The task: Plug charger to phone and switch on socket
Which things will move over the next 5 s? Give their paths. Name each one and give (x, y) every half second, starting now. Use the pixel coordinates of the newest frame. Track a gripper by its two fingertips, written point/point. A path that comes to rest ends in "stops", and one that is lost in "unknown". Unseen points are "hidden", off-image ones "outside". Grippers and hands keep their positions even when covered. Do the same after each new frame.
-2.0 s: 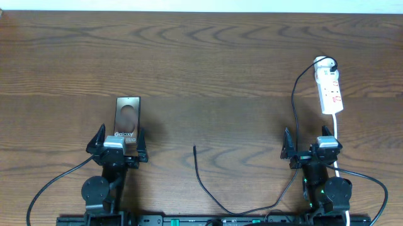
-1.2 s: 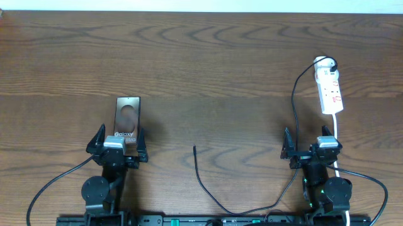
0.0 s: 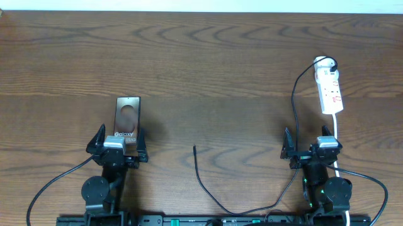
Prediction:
robot's left gripper: (108, 126)/(142, 130) (108, 126)/(142, 130) (108, 126)/(142, 130) (108, 126)/(142, 130) (108, 126)/(142, 130) (108, 126)/(142, 130) (105, 126)/(141, 131) (95, 108)/(134, 112) (98, 100)/(134, 100) (110, 107)/(136, 107) (108, 103)/(139, 102)

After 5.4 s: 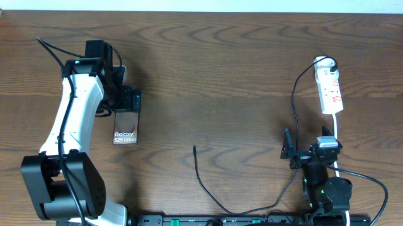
robot's left gripper: (106, 108)/(137, 108) (110, 114)/(139, 114) (112, 119)/(141, 119) (105, 120)/(133, 117) (109, 119)/(138, 119) (109, 119)/(137, 119) (111, 117)/(139, 117) stops

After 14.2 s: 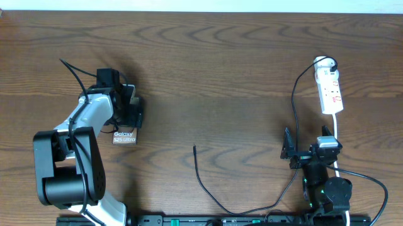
Galaxy smartphone: (127, 121) (126, 120) (125, 120) (125, 120) (125, 120) (125, 120) (127, 118) (129, 115) (141, 116) (155, 118) (163, 120)
robot's left gripper: (116, 120)/(139, 122) (117, 120)/(138, 122) (117, 120)/(137, 122) (118, 120)/(137, 122) (118, 120)/(137, 122) (118, 120)/(138, 122) (119, 121)/(138, 123) (119, 115)/(139, 115) (135, 116)/(153, 110) (153, 122)/(164, 106) (161, 128)/(167, 107)

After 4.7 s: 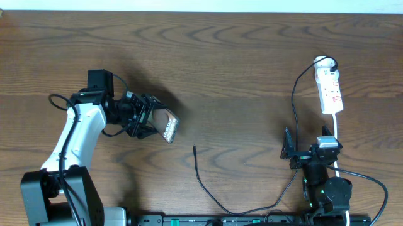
Galaxy smartphone: (161, 119) (164, 121) (167, 123) (171, 125) (162, 129) (152, 133) (156, 132) (161, 130) (160, 129) (162, 130) (172, 134)
robot's left gripper: (158, 127)/(166, 108) (162, 130)/(168, 109) (167, 133)/(172, 111) (170, 133)/(174, 110) (166, 136)/(171, 113) (146, 142)/(154, 122) (145, 139)/(154, 119) (153, 137)/(162, 117) (154, 137)/(159, 117) (155, 139)/(159, 118) (166, 143)/(171, 122)
robot's right gripper: (287, 130)/(321, 127) (287, 130)/(321, 127) (287, 130)/(321, 127) (287, 130)/(321, 127) (287, 130)/(321, 127) (288, 129)/(322, 127) (281, 131)/(311, 127) (267, 122)/(292, 117) (241, 110)/(251, 117) (221, 118)/(230, 128) (196, 130)/(213, 135)

